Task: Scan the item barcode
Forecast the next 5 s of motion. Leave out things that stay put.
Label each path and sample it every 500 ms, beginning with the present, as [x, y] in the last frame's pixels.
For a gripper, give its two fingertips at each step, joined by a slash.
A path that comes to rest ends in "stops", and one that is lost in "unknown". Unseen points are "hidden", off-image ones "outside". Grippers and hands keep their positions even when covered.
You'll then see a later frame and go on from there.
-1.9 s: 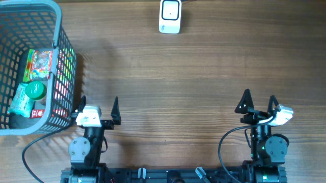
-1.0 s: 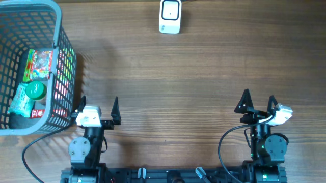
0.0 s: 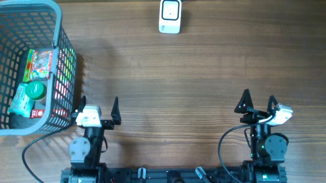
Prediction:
robot's left gripper: [87, 96]/[115, 98] [87, 96]/[115, 98] [87, 96]/[115, 98] [96, 96]/[122, 100] [110, 86]/[135, 103] [119, 80]/[140, 98] [94, 40]/[122, 41] [38, 30]/[74, 20] outside/[13, 43] [17, 86]/[34, 60] [29, 98]/[45, 74]

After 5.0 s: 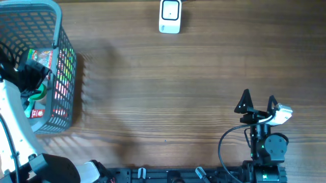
small jar with green lid: [38, 93] [38, 93] [39, 93] [39, 93] [37, 94] [25, 76] [24, 47] [122, 50] [151, 77] [157, 82] [161, 84]
robot's left gripper: [29, 98]/[45, 74] [22, 102]/[35, 77] [34, 103]/[46, 81] [39, 100]/[45, 87] [35, 100]/[41, 86] [16, 83]/[23, 67] [21, 55]/[27, 41] [112, 54]/[124, 46] [142, 75]/[156, 71] [151, 86]/[165, 83] [156, 84]/[170, 81]

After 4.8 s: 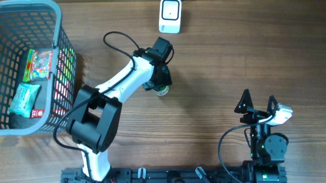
small jar with green lid: [160, 86] [163, 82] [165, 79] stops
colourful Haribo candy bag: [47, 66] [47, 66] [47, 66] [47, 66] [47, 66] [47, 66] [48, 66] [49, 66] [31, 52] [75, 39] [120, 64]
robot's left gripper: [154, 86]/[167, 83] [156, 86]/[177, 80] [152, 74]/[176, 68] [105, 44]/[132, 31] [20, 62]/[39, 34] [15, 84]/[27, 57] [37, 78]/[45, 55] [52, 75]/[57, 62] [36, 61]/[36, 61] [77, 40]/[77, 40] [139, 83]/[139, 83]

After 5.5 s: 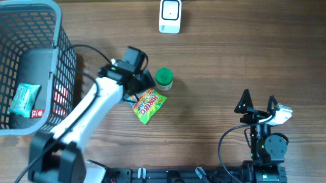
small red and pink packet: [60, 92] [60, 92] [60, 92] [60, 92] [56, 90] [46, 84] [52, 55] [185, 38] [207, 86] [201, 92] [202, 92]
robot's left gripper: [126, 93]/[148, 82] [95, 47]/[120, 31] [9, 95]/[9, 63] [50, 100]/[53, 77] [65, 107]/[69, 87] [51, 96]/[56, 86] [35, 51]/[42, 35] [190, 53]/[205, 48] [204, 89]/[215, 80] [198, 93]/[211, 76] [190, 85]/[190, 85]

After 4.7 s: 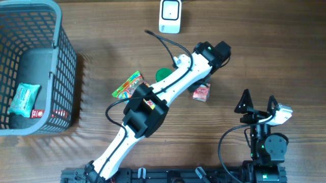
small red and pink packet: [201, 92] [202, 93] [215, 89] stops
robot's left gripper: [188, 85]/[189, 85] [190, 96]/[190, 96] [216, 97]/[216, 97] [201, 48]/[205, 46] [2, 72]/[20, 34] [1, 98]/[5, 69] [21, 100]/[32, 80] [25, 101]/[36, 87] [29, 101]/[29, 101] [12, 69]/[12, 68] [109, 40]/[109, 40]

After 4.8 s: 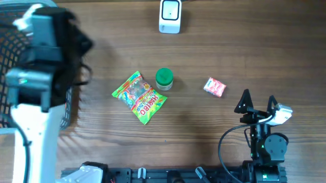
long red stick sachet: hidden hidden [46, 112] [46, 112] [46, 112] [43, 107] [39, 100] [34, 88] [56, 63] [164, 79] [179, 85]
robot's left gripper: [74, 37]/[74, 37] [123, 54]/[123, 54] [118, 72]/[131, 59] [26, 49]/[42, 12] [16, 107]/[7, 80] [48, 115]/[44, 98] [52, 114]/[51, 112] [20, 89]/[20, 89] [63, 57]/[63, 57] [188, 76]/[188, 76] [195, 87]/[195, 87]

